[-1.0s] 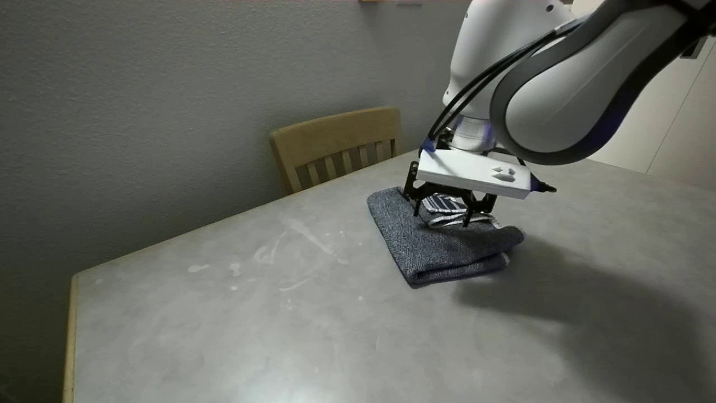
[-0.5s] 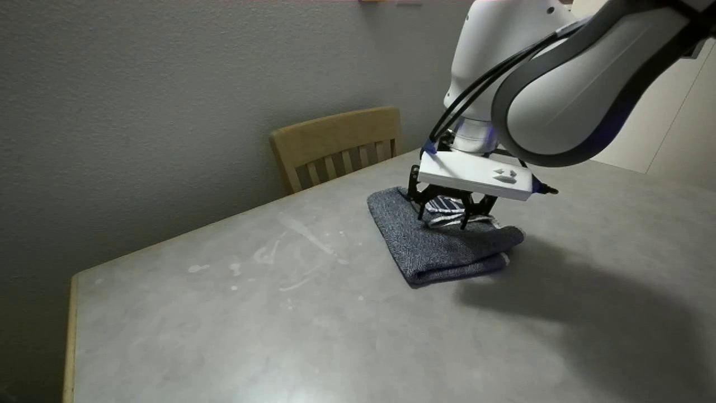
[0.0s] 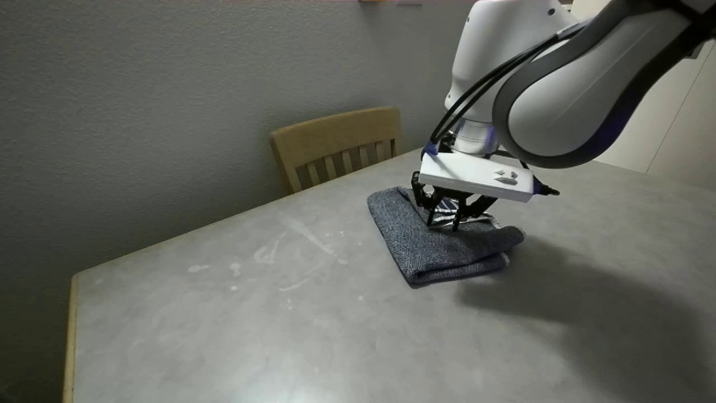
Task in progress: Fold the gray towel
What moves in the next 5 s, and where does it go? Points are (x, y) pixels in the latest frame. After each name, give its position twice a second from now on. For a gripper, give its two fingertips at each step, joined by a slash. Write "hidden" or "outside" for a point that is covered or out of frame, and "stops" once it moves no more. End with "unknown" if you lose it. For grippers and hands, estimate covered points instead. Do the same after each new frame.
gripper: (452, 226)/(429, 222) (460, 224)/(424, 217) (455, 221)/(424, 215) (457, 220)/(424, 214) (453, 217)/(422, 212) (444, 214)/(424, 211) (436, 213)/(434, 212) (452, 210)/(450, 209) (462, 197)/(460, 197) (452, 181)/(451, 181) (454, 177)/(453, 177)

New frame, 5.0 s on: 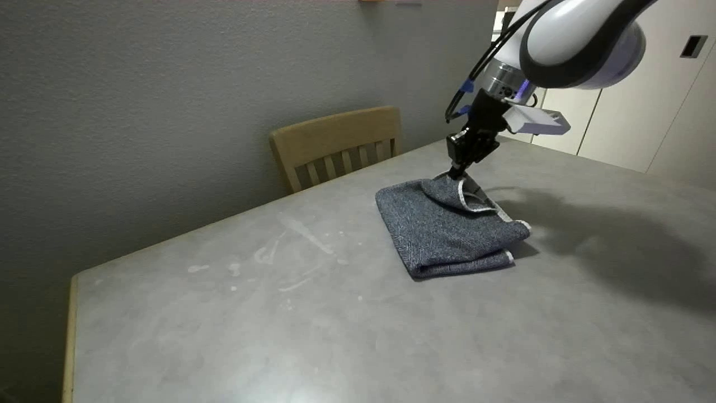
gripper: (454, 177)/(453, 177) (463, 177)/(462, 177) (479, 179)/(475, 180) (480, 171)/(467, 177) (473, 162)/(454, 169) (484, 186)/(476, 188) (484, 195)/(483, 195) (505, 207)/(505, 207) (515, 202)/(515, 202) (544, 166)/(530, 171) (608, 90)/(563, 113)

